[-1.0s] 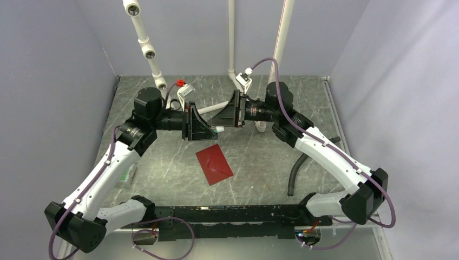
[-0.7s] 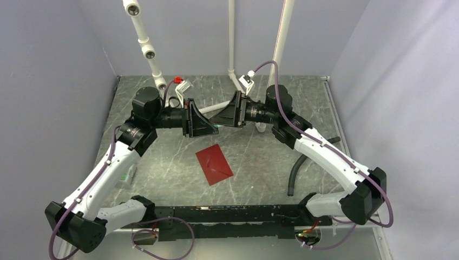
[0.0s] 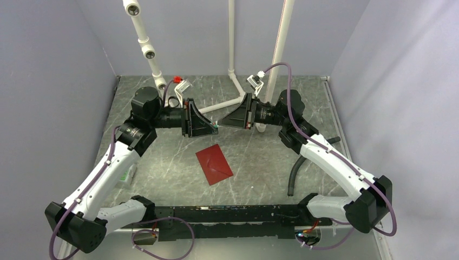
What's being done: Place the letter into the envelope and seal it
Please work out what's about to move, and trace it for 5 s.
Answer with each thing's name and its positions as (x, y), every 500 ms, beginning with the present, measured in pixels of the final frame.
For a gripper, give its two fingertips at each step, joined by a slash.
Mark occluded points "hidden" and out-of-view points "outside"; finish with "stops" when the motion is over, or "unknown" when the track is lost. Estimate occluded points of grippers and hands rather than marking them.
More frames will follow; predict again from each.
green and white glue stick: (213, 126) (213, 126) (214, 124) (214, 124) (213, 127) (212, 129) (208, 128) (204, 127) stops
robot's left gripper: (217, 129)/(218, 131) (215, 126)/(217, 132) (214, 126)/(215, 128) (214, 128)/(214, 129) (213, 130)/(212, 131) (214, 134)/(214, 136) (208, 135)/(210, 137) (202, 133)/(205, 134) (205, 129)/(208, 130) (200, 123)/(210, 126) (197, 106)/(216, 113)
robot's right gripper: (218, 122)/(218, 122) (220, 120)/(220, 120) (221, 120)/(221, 121) (218, 122)/(218, 122) (215, 124)/(215, 124) (214, 124)/(215, 125) (225, 115)/(234, 115) (232, 118)/(244, 115) (231, 121)/(244, 119) (235, 126)/(248, 123) (243, 124)/(264, 123)

